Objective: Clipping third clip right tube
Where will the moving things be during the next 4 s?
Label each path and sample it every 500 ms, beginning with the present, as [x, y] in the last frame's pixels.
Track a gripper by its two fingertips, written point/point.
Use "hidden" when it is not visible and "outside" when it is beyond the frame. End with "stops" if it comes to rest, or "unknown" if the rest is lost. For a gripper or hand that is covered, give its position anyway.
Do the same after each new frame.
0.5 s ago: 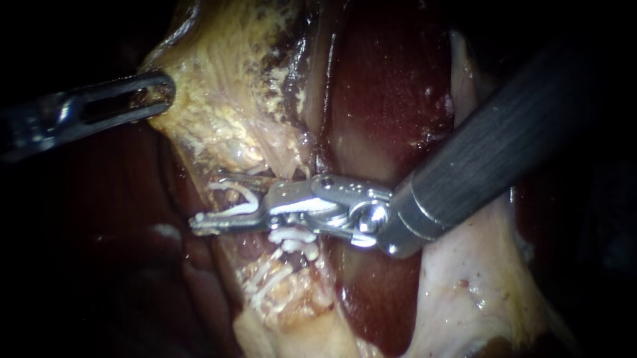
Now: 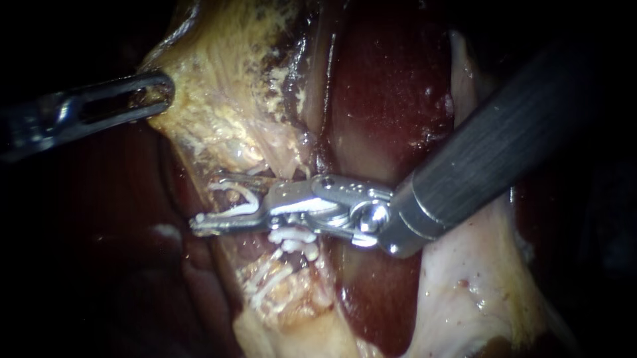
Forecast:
white surgical clip: [228, 202] [267, 202] [307, 202] [325, 205] [312, 214] [296, 216] [283, 223] [276, 216] [271, 211]
yellowish gallbladder: [237, 85] [230, 85] [223, 85] [218, 86] stops
left gripper: [174, 88]/[169, 97] [164, 87]/[159, 96] [154, 85]/[149, 95] [148, 85]/[143, 94] stops
right gripper: [190, 227]/[211, 178] [230, 225]/[247, 177] [270, 224]/[282, 176] [288, 226]/[299, 181] [276, 236]/[289, 194] [262, 235]/[278, 197] [248, 243]/[257, 208] [241, 235]/[250, 202] [235, 229]/[245, 197]

